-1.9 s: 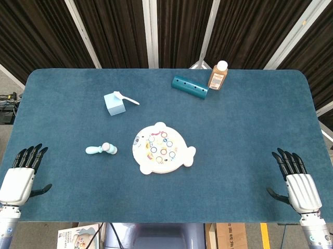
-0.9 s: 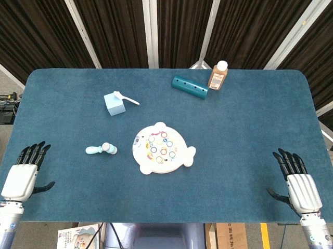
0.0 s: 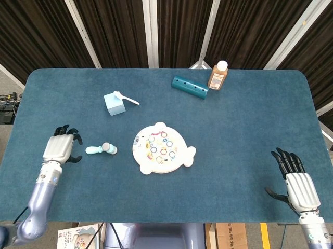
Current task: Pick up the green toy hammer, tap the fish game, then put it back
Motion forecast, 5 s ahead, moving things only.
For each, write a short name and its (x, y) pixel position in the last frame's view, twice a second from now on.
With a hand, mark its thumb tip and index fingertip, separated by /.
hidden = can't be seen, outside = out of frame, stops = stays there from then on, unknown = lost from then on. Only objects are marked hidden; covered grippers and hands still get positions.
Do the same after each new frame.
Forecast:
mint green toy hammer: (102, 149) (102, 149) (102, 149) (103, 149) (103, 149) (104, 148) (106, 147) (114, 144) (124, 139) (133, 136) (139, 135)
left robot hand: (82, 156)/(81, 144) (93, 153)/(93, 143) (99, 151)/(100, 143) (103, 152)/(104, 144) (104, 151)/(105, 144) (105, 151)/(105, 144) (107, 150)/(106, 144) (114, 147)/(112, 141) (125, 143)/(123, 137) (134, 139)/(132, 134) (140, 139)/(139, 133)

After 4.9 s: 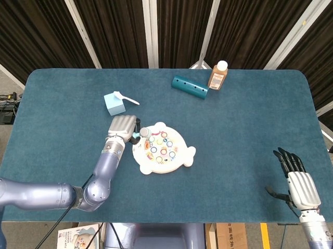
mint green toy hammer: (138, 134) (143, 139) (144, 138) (148, 137) (149, 139) (148, 141) (150, 141) (143, 140) (115, 143) (100, 155) (99, 157)
left robot hand: (139, 138)/(138, 132) (144, 142)/(143, 136) (145, 141)/(144, 135) (148, 140)/(147, 134) (151, 142)/(149, 136) (149, 144)/(148, 138) (151, 144)/(150, 137) (144, 144)/(143, 137) (116, 149)/(115, 141) (100, 160)/(100, 152) (99, 162)/(99, 154)

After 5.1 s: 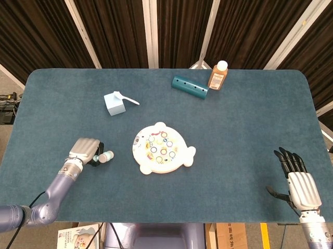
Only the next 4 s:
left robot hand: (99, 162)/(99, 155) (98, 164)/(99, 156) (96, 164)/(98, 156) (97, 162)/(98, 153) (96, 161)/(97, 152) (94, 162)/(97, 149) (95, 160)/(98, 146) (95, 159)/(98, 145) (92, 158)/(95, 142)

